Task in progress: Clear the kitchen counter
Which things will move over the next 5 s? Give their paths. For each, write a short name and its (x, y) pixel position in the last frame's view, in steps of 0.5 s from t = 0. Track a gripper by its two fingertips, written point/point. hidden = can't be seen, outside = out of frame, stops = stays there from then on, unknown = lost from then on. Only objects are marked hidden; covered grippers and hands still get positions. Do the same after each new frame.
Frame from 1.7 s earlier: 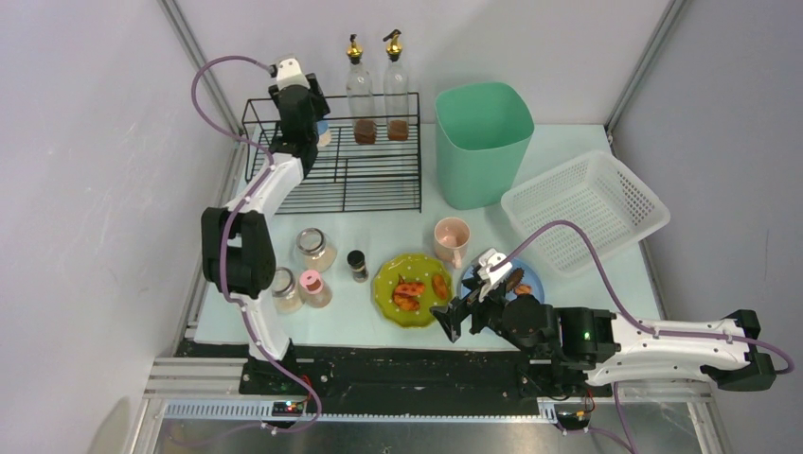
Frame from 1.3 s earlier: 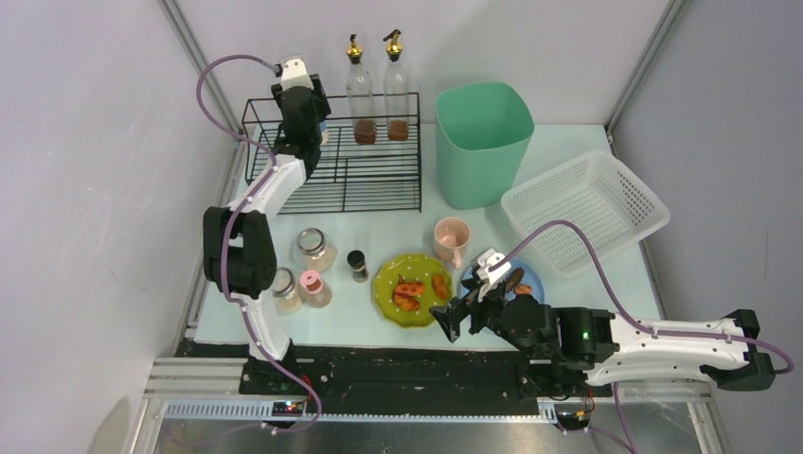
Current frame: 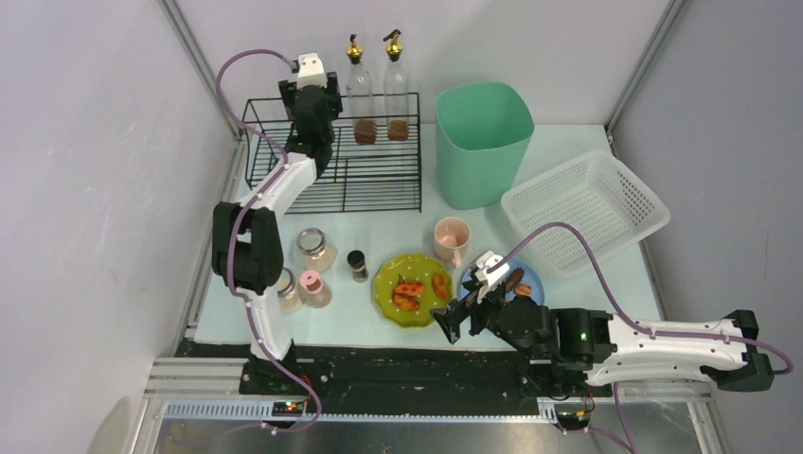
round glass jar of beige grains: (315, 250) (315, 250) (315, 250) (315, 250) (315, 250) (316, 250) (318, 250) (320, 250) (320, 238) (325, 197) (344, 154)
robot's left gripper: (295, 92)/(325, 86) (268, 86)/(305, 72) (265, 150)/(299, 130) (285, 212)/(317, 195) (292, 235)/(325, 222) (296, 242)/(329, 231) (298, 242)/(328, 233) (304, 243)/(329, 236) (304, 244)/(329, 238) (299, 187)/(327, 182) (319, 137)/(347, 131)

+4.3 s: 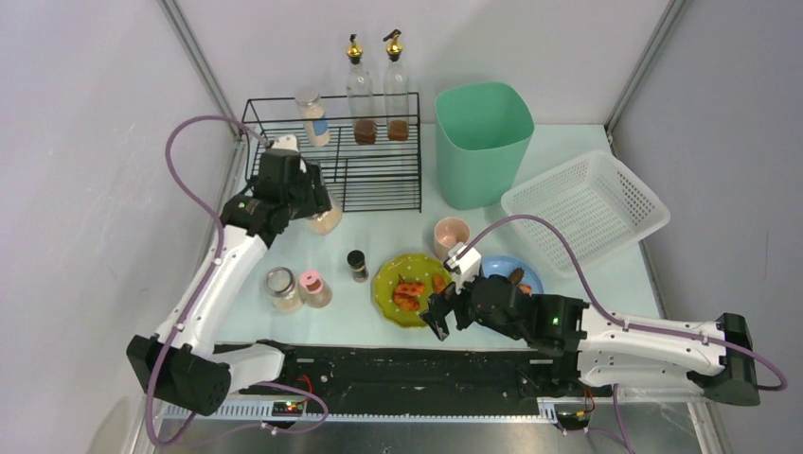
round glass jar of beige grains: (319, 211) (338, 167) (364, 138) (377, 140) (384, 145) (389, 148) stops
robot's left gripper: (299, 205)/(326, 199) (307, 148)/(335, 143) (346, 124)/(373, 120) (371, 130)/(397, 128) (373, 137)/(399, 136) (373, 137)/(405, 135) (366, 134)/(403, 135) (312, 161)/(354, 159) (275, 238)/(314, 226) (266, 278)/(297, 255) (259, 294)/(286, 267)
robot's right gripper: (421, 313)/(450, 288) (427, 313)/(455, 287) (450, 316)/(478, 290) (454, 323)/(482, 296) (455, 326)/(483, 299) (455, 327)/(483, 299) (453, 329)/(481, 302) (438, 329)/(466, 300) (413, 335)/(440, 302) stops

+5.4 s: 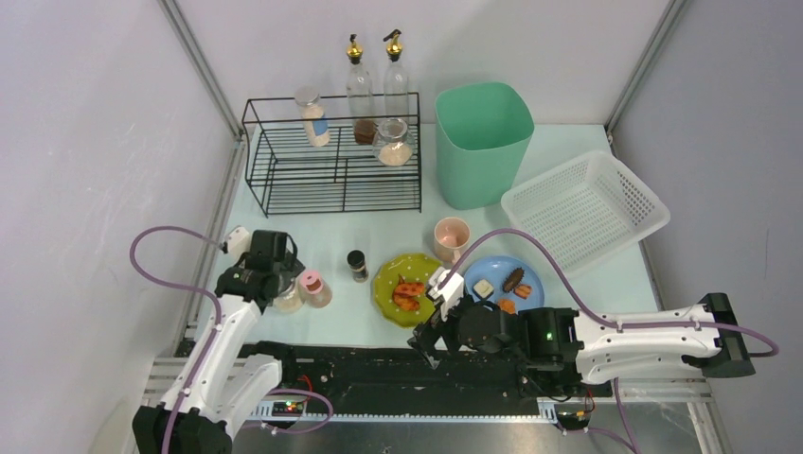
round glass jar of pale grains: (284, 290) (287, 289) (285, 257) (296, 199) (313, 155) (335, 145) (346, 151) stops
robot's left gripper: (265, 293)/(290, 268) (269, 287)/(289, 268) (264, 256)/(285, 237) (274, 194)/(298, 178) (292, 148)/(316, 134) (318, 134)/(343, 124) (332, 139)/(357, 133) (332, 138)/(367, 135) (308, 135)/(349, 131) (288, 214)/(327, 204) (290, 276)/(323, 258)

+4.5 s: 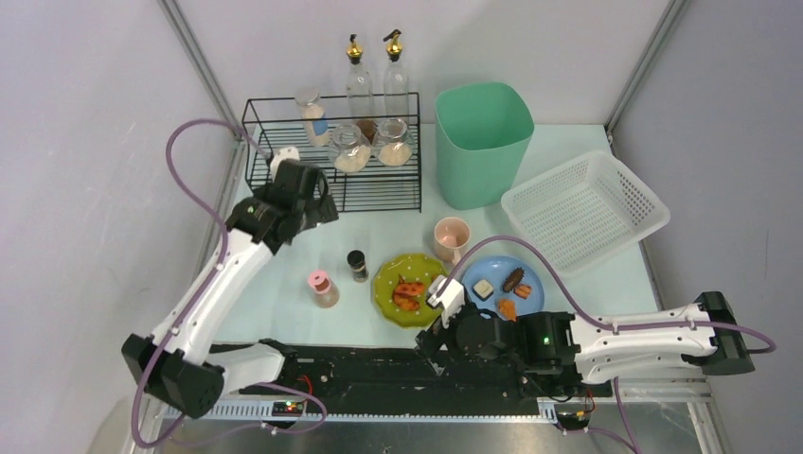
spice bottle with pink cap: (322, 288) (322, 288) (322, 288) (325, 287) (321, 246) (305, 192) (298, 156) (308, 153) (313, 152) stops
robot's left gripper: (287, 221)/(326, 209) (290, 277)/(323, 259) (303, 287)/(332, 271) (312, 283)/(327, 274) (306, 240)/(323, 232) (290, 179)/(310, 174) (283, 139)/(302, 133) (299, 142)/(315, 136) (296, 147)/(325, 136) (287, 146)/(322, 131) (303, 200)/(341, 190)
robot's right gripper: (416, 348)/(441, 315) (406, 351)/(431, 317) (402, 353)/(427, 320) (401, 357)/(425, 323) (401, 359)/(425, 324) (401, 361)/(424, 326) (408, 362)/(431, 326) (410, 362)/(434, 326) stops

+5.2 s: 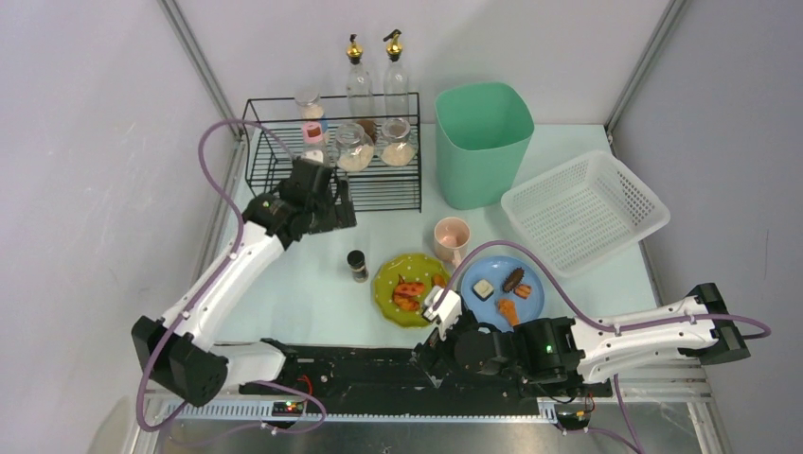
small shaker with black cap: (358, 265) (358, 265) (358, 265) (358, 265) (340, 225) (309, 191) (278, 158) (270, 154) (271, 161) (272, 167) (272, 168)
robot's left gripper: (312, 223)/(349, 217) (336, 258)/(371, 256) (343, 263)/(378, 263) (349, 261)/(364, 261) (330, 223)/(345, 221) (291, 171)/(305, 164) (260, 144)/(274, 136) (263, 151)/(275, 143) (262, 157)/(289, 141) (260, 157)/(291, 138) (258, 167)/(292, 148)
robot's right gripper: (412, 358)/(437, 323) (410, 359)/(435, 325) (409, 363)/(435, 329) (408, 364)/(434, 331) (408, 364)/(433, 329) (406, 364)/(430, 328) (404, 366)/(428, 330) (401, 367)/(424, 331) (401, 368)/(424, 331) (401, 371)/(423, 333) (398, 375)/(420, 337)

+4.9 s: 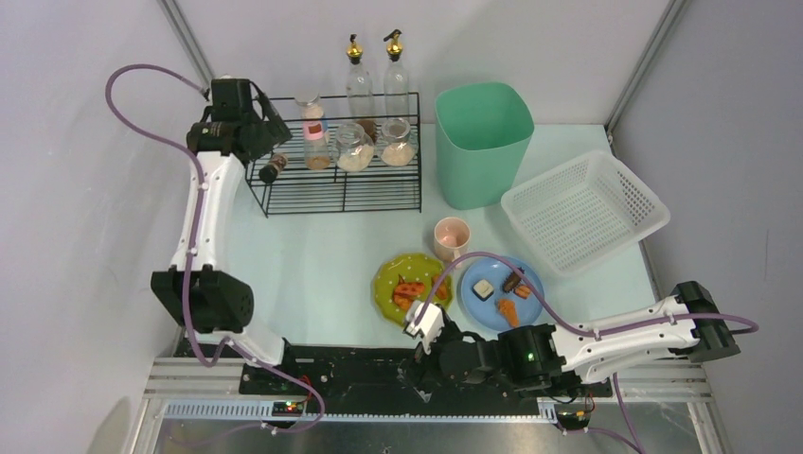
robot's left gripper: (251, 158)/(283, 138) (277, 192)/(316, 179) (307, 242)/(343, 240) (330, 269)/(357, 278) (335, 268)/(360, 280) (338, 268)/(363, 280) (339, 269)/(364, 280) (339, 269)/(364, 280) (319, 257)/(346, 264) stops
robot's right gripper: (399, 375)/(421, 337) (398, 372)/(421, 334) (411, 342)/(439, 312) (429, 317)/(463, 302) (455, 304)/(487, 306) (486, 293)/(514, 304) (508, 298)/(535, 313) (471, 242)/(498, 251) (424, 190)/(451, 197) (405, 171)/(430, 177) (403, 163)/(426, 166)

